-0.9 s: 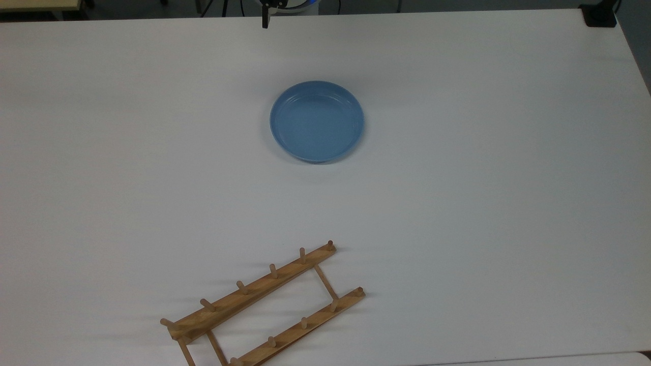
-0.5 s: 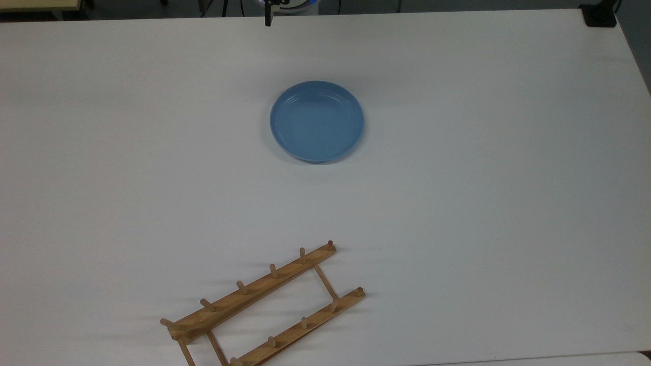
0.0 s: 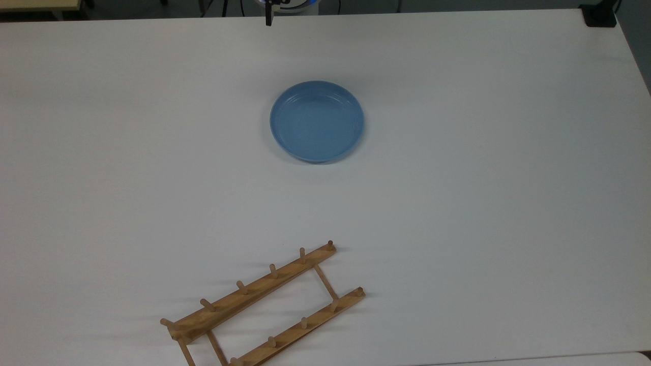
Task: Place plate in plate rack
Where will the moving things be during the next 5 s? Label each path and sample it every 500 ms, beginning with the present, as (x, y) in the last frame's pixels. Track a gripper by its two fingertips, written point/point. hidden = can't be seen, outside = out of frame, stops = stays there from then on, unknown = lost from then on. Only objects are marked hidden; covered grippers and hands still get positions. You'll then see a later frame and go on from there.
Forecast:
blue plate: (316, 122) (316, 122) (316, 122) (316, 122) (316, 122) (327, 128) (329, 129) (324, 133) (316, 135) (283, 142) (257, 191)
black two-finger gripper: (202, 11)/(269, 25) (195, 30)/(258, 27) (220, 75)/(272, 65) (237, 108)/(282, 101) (249, 125)/(290, 124) (275, 129)/(286, 128) (280, 130)/(286, 129) (274, 132)/(280, 131) (260, 132)/(267, 132) (218, 125)/(226, 126) (202, 146)/(210, 150)

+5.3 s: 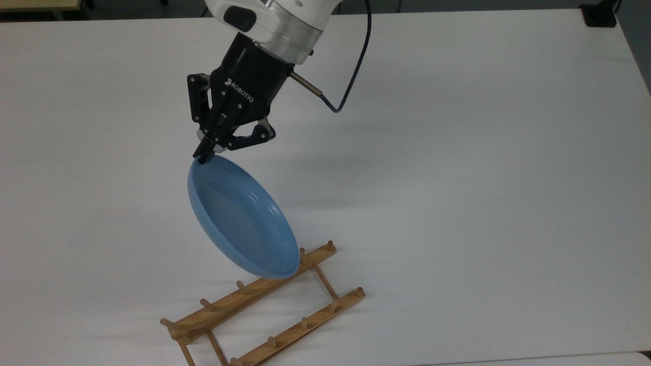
blue plate: (244, 217) (276, 257) (303, 280) (303, 279) (297, 276) (301, 284) stops
black two-finger gripper: (194, 157)/(201, 163) (228, 189)/(237, 195) (260, 220)/(268, 223) (261, 222)/(271, 226) (252, 218)/(268, 229) (245, 190)/(283, 223) (260, 116)/(311, 157) (269, 40)/(319, 78) (259, 10)/(313, 38) (231, 8)/(293, 23) (226, 8)/(292, 18)

